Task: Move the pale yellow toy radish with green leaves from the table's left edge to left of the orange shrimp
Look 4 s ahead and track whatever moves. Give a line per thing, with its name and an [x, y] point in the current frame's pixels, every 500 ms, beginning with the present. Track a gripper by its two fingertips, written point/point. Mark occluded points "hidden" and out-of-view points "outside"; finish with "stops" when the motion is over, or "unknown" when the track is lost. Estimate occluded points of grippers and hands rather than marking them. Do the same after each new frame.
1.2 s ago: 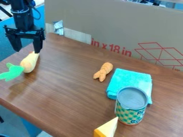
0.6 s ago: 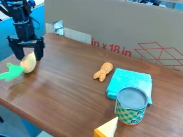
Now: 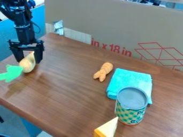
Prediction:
pale yellow toy radish with green leaves: [22, 67] [22, 66] [20, 64] [27, 66] [39, 72] [50, 79] [57, 84] [60, 84] [61, 84]
black robot gripper: [21, 62]/[38, 63] [23, 65]/[39, 67] [23, 62]/[35, 63] [30, 64]/[42, 66] [44, 70]/[55, 71] [55, 77]/[66, 79] [61, 82]/[72, 85] [62, 73]/[77, 77] [52, 57]/[69, 61]

